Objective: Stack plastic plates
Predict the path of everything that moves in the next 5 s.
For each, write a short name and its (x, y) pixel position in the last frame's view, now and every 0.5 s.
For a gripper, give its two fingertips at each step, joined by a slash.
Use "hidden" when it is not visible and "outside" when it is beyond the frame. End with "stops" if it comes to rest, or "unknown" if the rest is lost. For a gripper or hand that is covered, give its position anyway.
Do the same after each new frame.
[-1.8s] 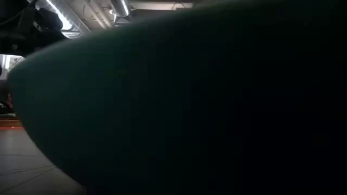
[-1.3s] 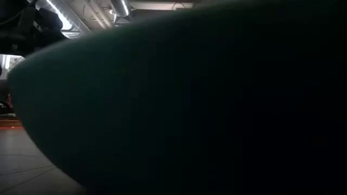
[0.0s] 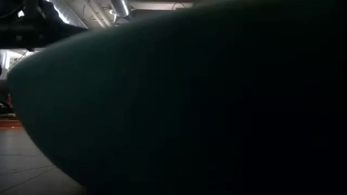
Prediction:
large dark green plate: (198, 100) (198, 100) (198, 100) (198, 100) (198, 100) (198, 100) (198, 100) (198, 100) (184, 96) (192, 94) (205, 93)
left gripper: (103, 39)/(99, 37) (117, 37)/(111, 35) (144, 37)/(136, 35) (157, 38)/(146, 37) (162, 48)/(151, 49) (160, 60)/(151, 62) (152, 70)/(145, 72) (149, 73)/(146, 72) outside outside (181, 73)/(179, 71)

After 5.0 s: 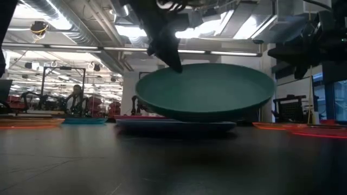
large dark green plate: (205, 93) (180, 103) (179, 111) (178, 115) stops
opaque pink plate: (141, 119) (141, 119) (141, 119) (141, 119) (141, 119) (141, 119) (141, 119) (141, 119) (141, 119) (140, 118) (148, 106)
left gripper: (181, 73)/(179, 71) (163, 89)/(162, 87) (160, 103)/(159, 102) (164, 95)/(159, 95) (161, 81)/(156, 82) (146, 96)/(141, 95) (127, 111)/(122, 110) (124, 117)/(119, 115) (126, 120)/(122, 118) (126, 120)/(123, 118) (140, 107)/(138, 105)
right gripper: (268, 52)/(268, 54) (268, 53)/(268, 55) (268, 53)/(268, 55) (268, 55)/(268, 57) (268, 53)/(267, 55) (265, 50)/(264, 52) (268, 41)/(263, 49) (268, 38)/(264, 48) (268, 37)/(264, 46) (268, 34)/(264, 45) (269, 32)/(264, 41)

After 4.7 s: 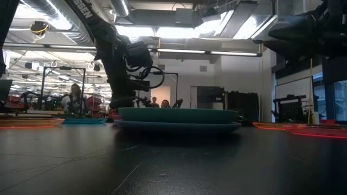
opaque pink plate: (139, 118) (154, 98) (178, 71) hidden hidden hidden hidden hidden hidden hidden hidden
left gripper: (125, 119)/(124, 118) (149, 99)/(148, 96) (174, 70)/(173, 67) (179, 71)/(179, 67) (183, 72)/(185, 68) (182, 65)/(184, 61) (173, 47)/(173, 43) (164, 29)/(163, 25) (164, 33)/(163, 28) (166, 38)/(164, 32) (168, 40)/(165, 34)

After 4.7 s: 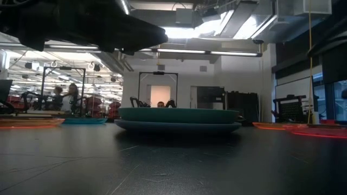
pale sage green plate: hidden hidden (339, 106) (285, 87) (224, 89) (178, 95) hidden hidden hidden hidden hidden
left gripper: (168, 40)/(165, 34) (168, 40)/(165, 34) (170, 42)/(167, 36) (170, 42)/(168, 37) (168, 40)/(166, 34) (165, 40)/(163, 33) (154, 57)/(153, 51) (123, 91)/(125, 88) outside outside outside
right gripper: outside outside outside (277, 80)/(271, 72) (238, 88)/(235, 83) (200, 97)/(198, 94) (196, 87)/(195, 85) (193, 29)/(195, 37) (193, 8)/(194, 15) (192, 0)/(194, 6) (190, 0)/(193, 5)

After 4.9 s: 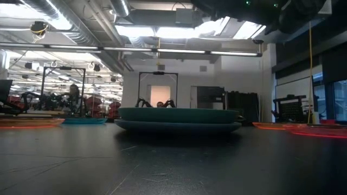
translucent lime green plate: hidden hidden hidden hidden (87, 81) (149, 85) (175, 93) hidden hidden hidden hidden
left gripper: outside outside outside outside (65, 62)/(68, 58) (137, 77)/(139, 74) (146, 82)/(146, 79) (97, 68)/(95, 64) (47, 67)/(45, 63) (4, 115)/(9, 111) (15, 125)/(19, 122)
right gripper: (190, 0)/(193, 5) (190, 0)/(193, 5) (190, 0)/(193, 5) (187, 2)/(190, 6) (189, 7)/(192, 11) (209, 14)/(211, 18) (219, 17)/(220, 21) (209, 14)/(210, 18) (201, 13)/(202, 17) (200, 20)/(200, 25) (201, 22)/(201, 26)

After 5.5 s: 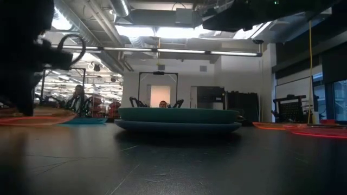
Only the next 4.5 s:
translucent orange plate: (34, 117) (89, 75) (127, 86) (166, 96) (166, 104) (167, 108) hidden hidden hidden hidden
translucent blue plate: (80, 121) (80, 121) (80, 121) (80, 121) (80, 121) (80, 121) (80, 121) (80, 121) (80, 121) (87, 119)
left gripper: (28, 116)/(31, 114) (85, 64)/(86, 62) (121, 79)/(123, 76) (158, 94)/(160, 91) (158, 103)/(161, 100) (159, 105)/(162, 102) (126, 109)/(126, 106) (92, 113)/(90, 111) (85, 123)/(83, 120) (93, 121)/(91, 118)
right gripper: (203, 23)/(203, 28) (203, 23)/(203, 28) (217, 15)/(217, 19) (230, 6)/(232, 10) (232, 9)/(233, 13) (233, 12)/(233, 16) (233, 15)/(234, 19) (234, 19)/(235, 23) (235, 23)/(236, 27) (230, 28)/(231, 31)

